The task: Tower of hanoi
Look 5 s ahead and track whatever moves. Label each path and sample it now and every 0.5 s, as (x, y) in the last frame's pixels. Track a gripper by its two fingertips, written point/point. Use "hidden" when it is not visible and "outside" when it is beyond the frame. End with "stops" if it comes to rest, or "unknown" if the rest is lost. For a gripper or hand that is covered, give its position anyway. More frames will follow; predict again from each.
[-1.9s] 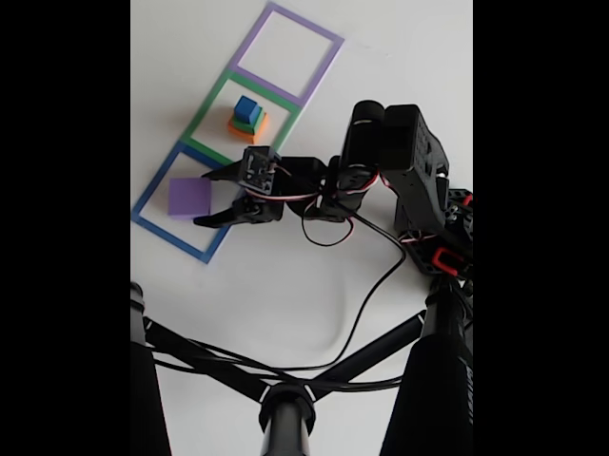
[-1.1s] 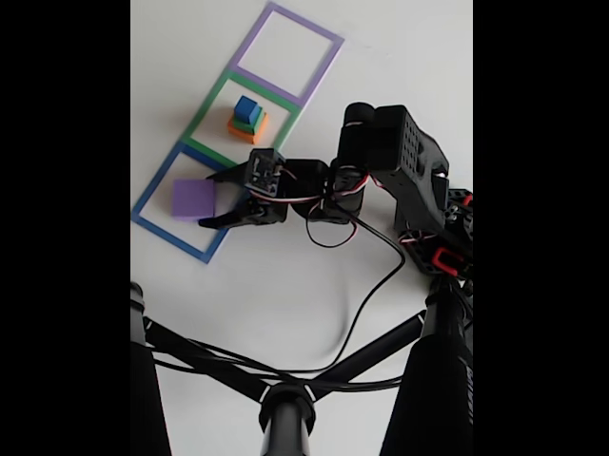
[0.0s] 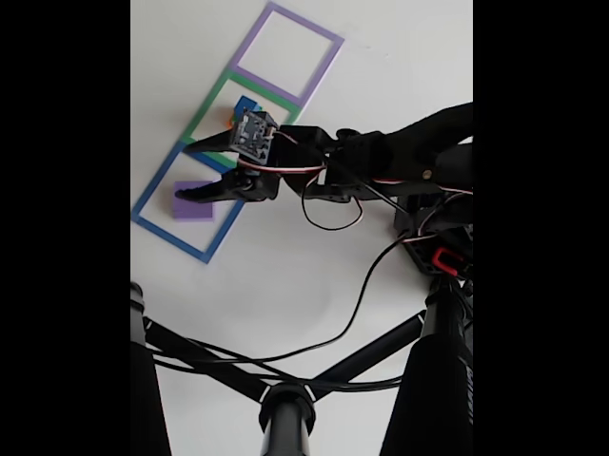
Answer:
small blue cube: (246, 109) (246, 109) (246, 109) (246, 109) (246, 109) (246, 109) (246, 109) (246, 109) (247, 108) (247, 104) (243, 89)
black robot gripper: (184, 149)/(176, 194) (263, 85)/(258, 105) (301, 65)/(284, 91) (318, 64)/(286, 104) (296, 76)/(263, 116) (275, 87)/(247, 127) (263, 95)/(237, 137) (254, 93)/(229, 133) (250, 95)/(230, 125) (248, 92)/(235, 112) (243, 79)/(231, 99)

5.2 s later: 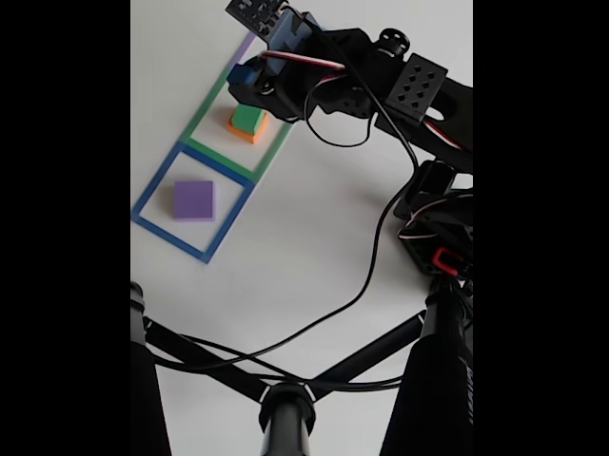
small blue cube: (242, 77) (282, 91) (283, 118) (248, 149) (213, 181) (203, 189) (199, 192) (196, 194) stops
black robot gripper: (242, 68)/(229, 89) (283, 78)/(270, 109) (282, 103)/(271, 139) (245, 135)/(238, 166) (209, 168)/(205, 194) (198, 177)/(194, 201) (193, 179)/(189, 203) (188, 178)/(185, 200) (189, 158)/(184, 181) (189, 139)/(184, 162) (227, 107)/(221, 127)

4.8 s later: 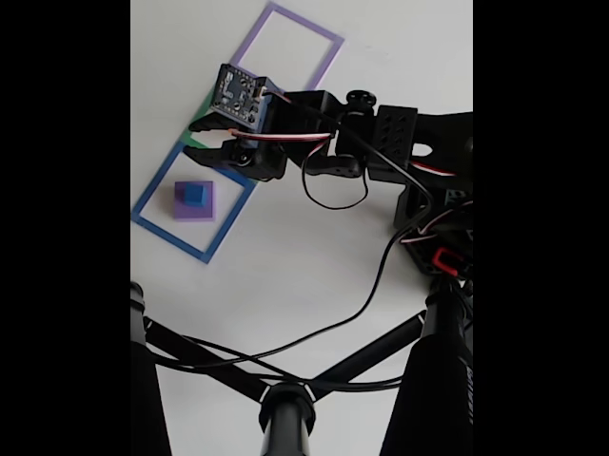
green cube: hidden (248, 117) (248, 117) (248, 117) (248, 117) (248, 117) (248, 117) (248, 117) (248, 115) (248, 113) (240, 89)
black robot gripper: (189, 127)/(184, 150) (284, 77)/(277, 92) (334, 54)/(321, 71) (310, 63)/(278, 101) (281, 82)/(250, 127) (274, 90)/(244, 134) (265, 96)/(238, 140) (258, 98)/(231, 142) (255, 100)/(233, 134) (254, 101)/(238, 124) (245, 77)/(229, 102)

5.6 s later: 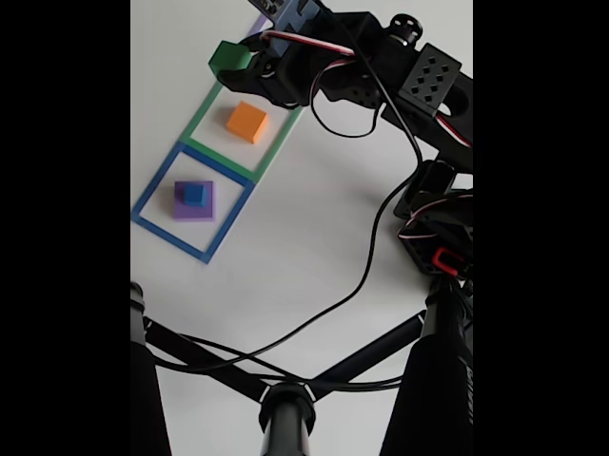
green cube: (230, 60) hidden hidden hidden hidden (300, 34) (294, 51) (292, 60) (292, 62) (292, 62) hidden
black robot gripper: (235, 48)/(218, 76) (294, 6)/(277, 16) outside outside outside (312, 28)/(287, 41) (305, 42)/(280, 58) (303, 51)/(278, 67) (302, 48)/(271, 72) (299, 21)/(271, 41) (295, 34)/(275, 55)

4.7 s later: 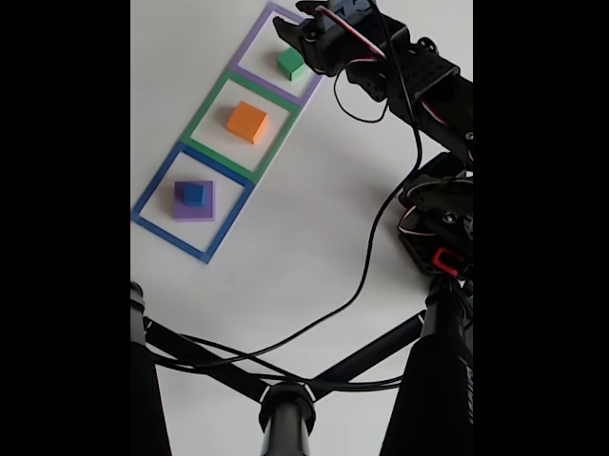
black robot gripper: (297, 5)/(274, 19) (293, 54)/(276, 80) (290, 103)/(278, 140) (268, 138)/(260, 187) (228, 152)/(218, 208) (219, 159)/(210, 213) (202, 170)/(195, 222) (196, 175)/(190, 227) (191, 178)/(186, 224) (189, 180)/(185, 210) (190, 180)/(186, 203)

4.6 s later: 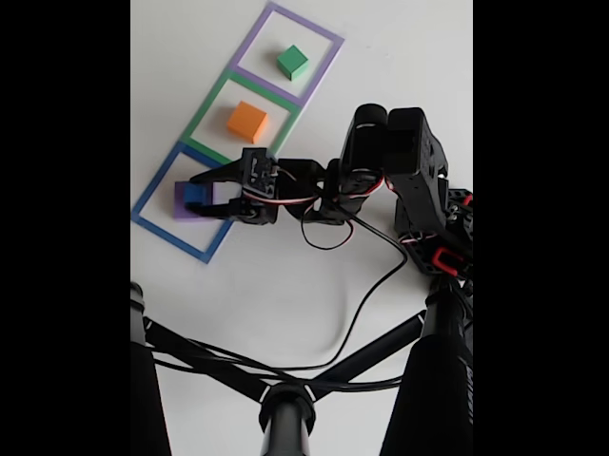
small blue cube: (195, 194) (196, 192) (190, 181) (227, 97) (283, 28) (316, 12) (323, 23) (322, 33) (310, 40) (298, 48) (296, 49)
black robot gripper: (189, 180)/(186, 206) (190, 180)/(187, 202) (185, 169)/(180, 194) (225, 86)/(215, 114) (283, 21)/(269, 46) (317, 6)/(301, 26) (329, 17)/(308, 32) (331, 25)/(308, 39) (318, 31)/(296, 45) (304, 37)/(285, 51) (303, 38)/(283, 52)

